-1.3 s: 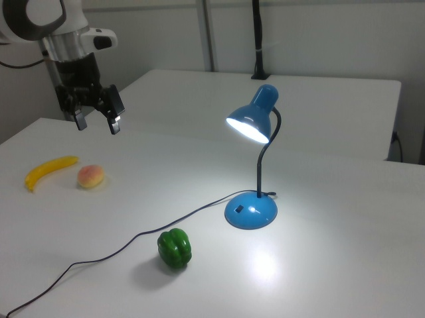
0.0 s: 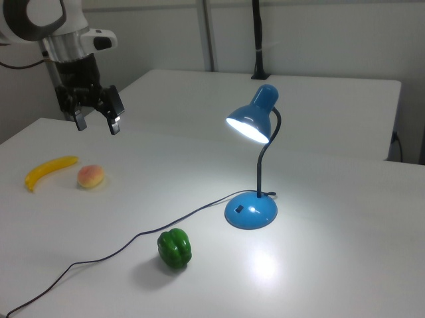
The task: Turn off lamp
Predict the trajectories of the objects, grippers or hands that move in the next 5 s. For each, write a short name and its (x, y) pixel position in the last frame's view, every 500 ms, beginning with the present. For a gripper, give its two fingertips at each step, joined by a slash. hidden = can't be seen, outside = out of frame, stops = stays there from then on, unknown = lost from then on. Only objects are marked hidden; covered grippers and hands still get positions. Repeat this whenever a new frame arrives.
gripper: (123, 134)/(94, 131) (122, 135)/(95, 132) (111, 138)/(109, 138) (116, 143)/(115, 143) (144, 178)/(144, 178) (178, 202)/(178, 202) (210, 210)/(210, 209) (226, 210)/(225, 210) (236, 209)/(236, 209) (243, 207)/(243, 207) (245, 209)/(245, 209)

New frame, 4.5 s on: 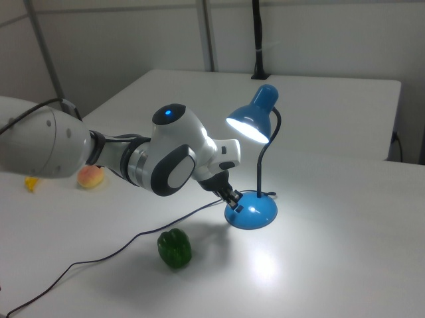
gripper: (243, 207)/(243, 207) (245, 209)/(245, 209) (246, 210)/(246, 210) (248, 211)/(247, 210) (247, 211)/(247, 211) (238, 230)/(238, 229) (214, 216)/(214, 216) (161, 177)/(161, 177) (117, 152)/(117, 152) (117, 146)/(108, 146) (131, 142)/(102, 141)

